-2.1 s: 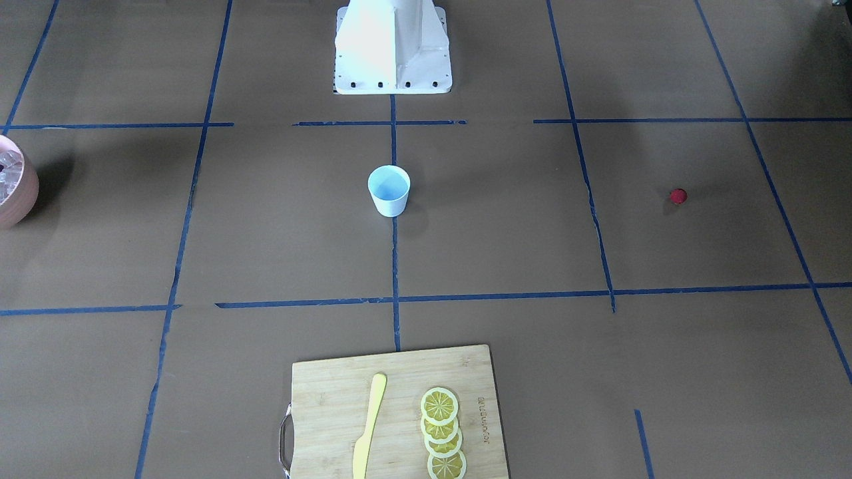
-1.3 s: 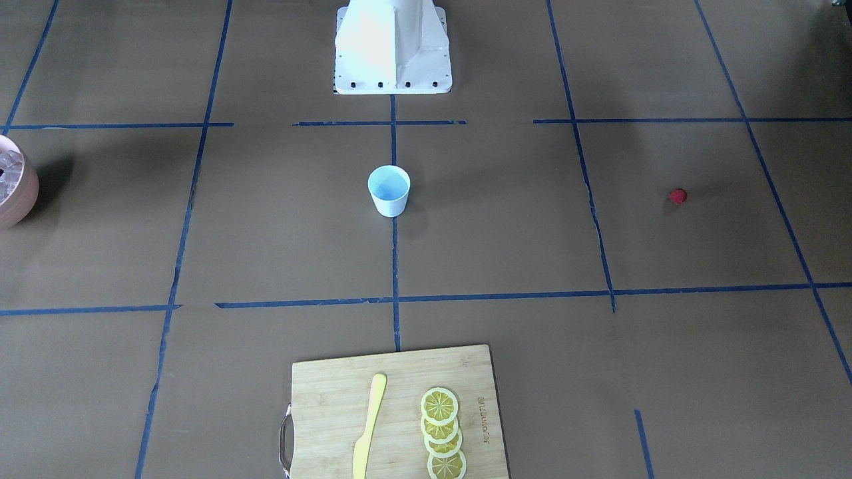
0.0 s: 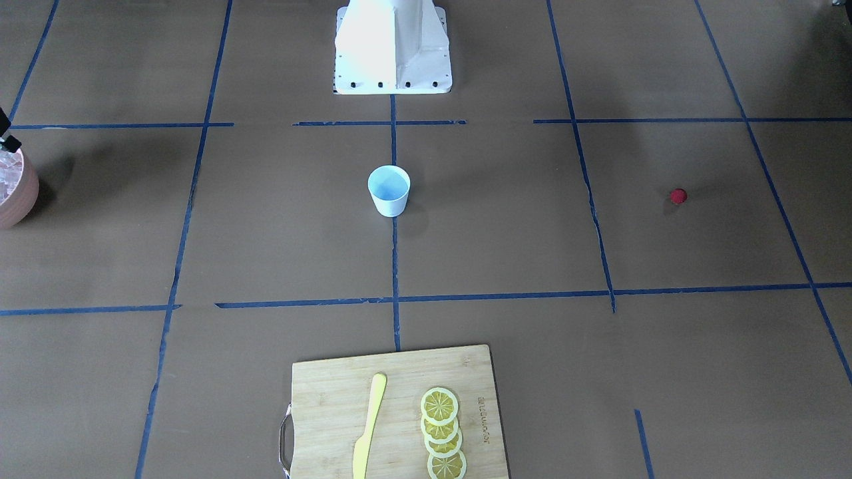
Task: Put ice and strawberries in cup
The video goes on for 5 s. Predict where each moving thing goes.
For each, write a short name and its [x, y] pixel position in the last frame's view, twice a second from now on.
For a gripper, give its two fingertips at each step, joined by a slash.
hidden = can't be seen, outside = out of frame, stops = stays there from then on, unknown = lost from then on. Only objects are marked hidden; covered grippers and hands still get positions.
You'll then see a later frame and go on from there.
clear ice cube: [7, 152] [122, 155] [238, 159] [353, 162] hidden hidden hidden hidden hidden hidden hidden
left gripper: [16, 149]/[1, 146] [131, 154]/[117, 150] [247, 159]/[233, 154] [363, 163]/[349, 158] [383, 169]/[364, 162] [395, 174]/[369, 167] [407, 180]/[373, 171] [327, 182]/[292, 172] [228, 182]/[192, 173] outside outside

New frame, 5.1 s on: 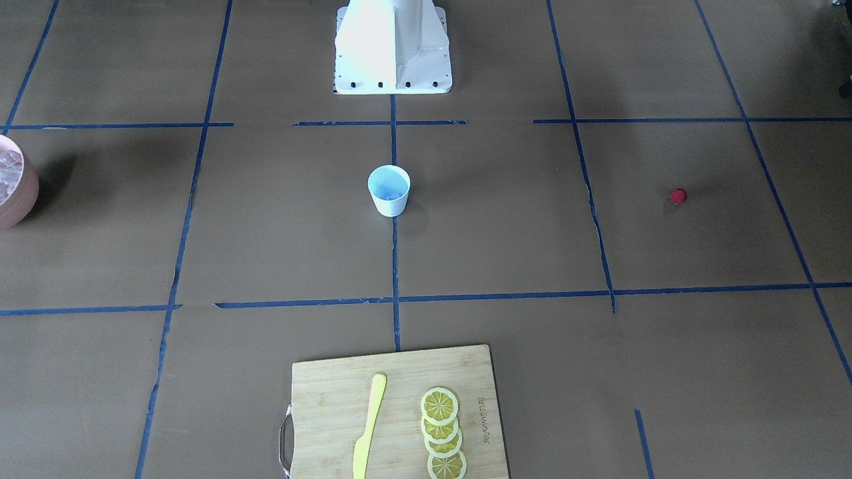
clear ice cube: hidden hidden hidden hidden hidden hidden hidden hidden hidden [211, 143] [313, 159]
left gripper: outside outside outside outside outside outside outside outside outside [223, 143]/[207, 139] [322, 162]/[308, 156]

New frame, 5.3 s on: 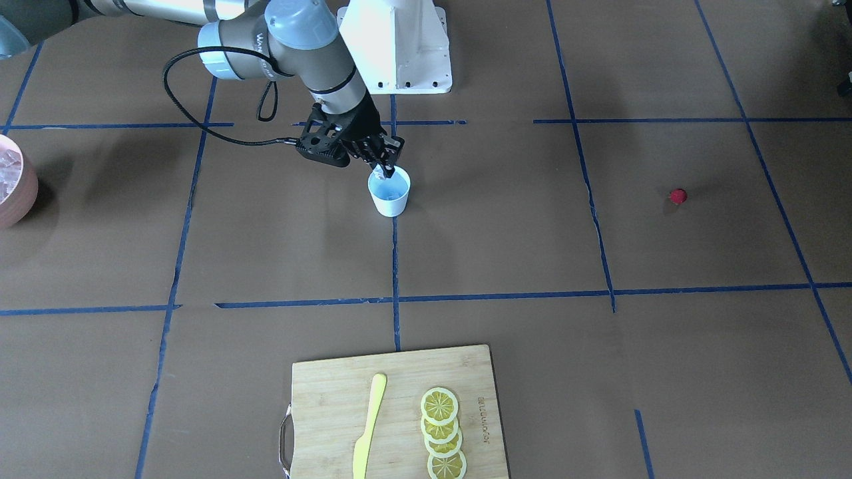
left gripper: [389, 174]/[375, 168] [400, 177]/[384, 170] [405, 181]/[382, 173] [382, 182]/[352, 172] [258, 172]/[230, 162] [135, 163]/[109, 153] [24, 154]/[0, 144] outside outside outside outside

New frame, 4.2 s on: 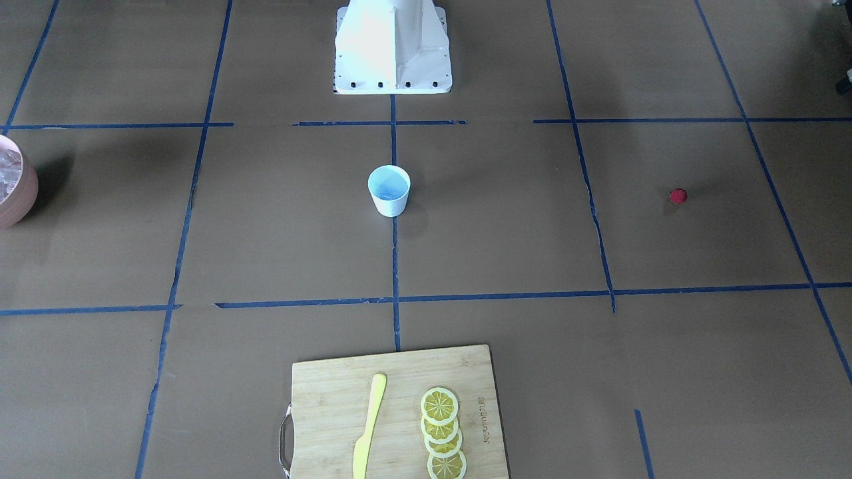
clear ice cube: hidden hidden hidden hidden hidden hidden hidden [39, 156] [210, 156] [325, 165] [376, 177]
left gripper: outside outside outside outside outside outside outside [51, 158]/[33, 153] [220, 158]/[206, 153] [335, 168]/[322, 162] [384, 181]/[371, 174]

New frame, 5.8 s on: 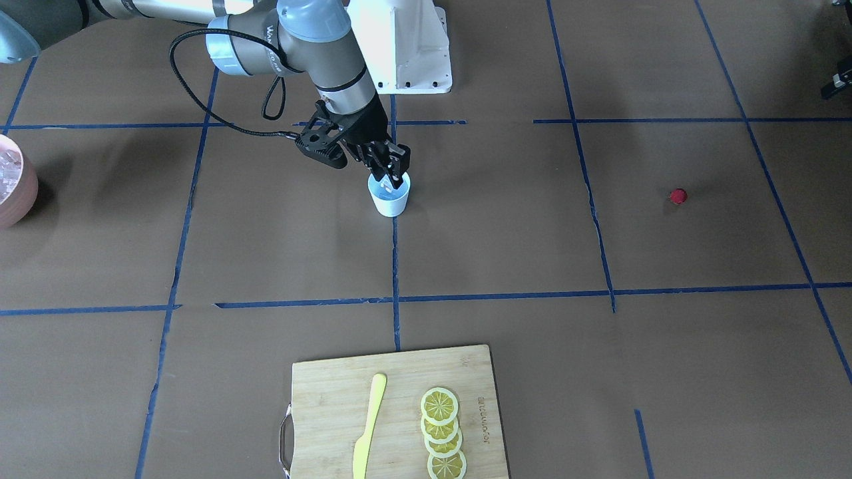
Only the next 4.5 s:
red strawberry: [678, 196] [678, 196] [678, 196] [678, 196] [678, 196] [678, 196] [678, 196] [675, 194] [666, 190] [656, 186]
left gripper: [397, 185]/[379, 177] [401, 183]/[373, 172] [322, 174]/[288, 161] [218, 164]/[181, 148] [57, 150]/[31, 138] [19, 146]/[0, 135] [14, 145]/[0, 134] stops
right gripper: [823, 94]/[851, 109] [822, 96]/[851, 110] [796, 104]/[835, 119] [762, 120]/[807, 135] [701, 163]/[749, 170] [681, 180]/[725, 185] [672, 190]/[712, 196] [663, 197]/[697, 202] [655, 194]/[680, 198] [647, 190]/[663, 193]

